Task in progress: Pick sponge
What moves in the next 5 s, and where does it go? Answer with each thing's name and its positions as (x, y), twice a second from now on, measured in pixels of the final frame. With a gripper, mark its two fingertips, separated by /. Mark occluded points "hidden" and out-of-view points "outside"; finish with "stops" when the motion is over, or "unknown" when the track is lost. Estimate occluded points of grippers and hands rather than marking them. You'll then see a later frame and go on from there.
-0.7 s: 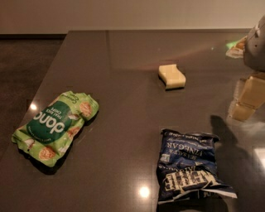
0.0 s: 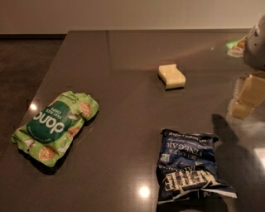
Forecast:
yellow sponge: (172, 77) (172, 77) (172, 77) (172, 77) (172, 77) (172, 77) (172, 77) (170, 76) (167, 70) (164, 56) (159, 32)
robot gripper: (234, 119)/(229, 53) (218, 106)/(222, 53) (203, 93)/(215, 53) (188, 85)/(206, 55) (176, 87)/(194, 60) (168, 90)/(187, 64) (162, 90)/(181, 68) (162, 86)/(175, 70) (162, 78)/(171, 64) (160, 64)/(167, 50) (156, 41)/(163, 27)

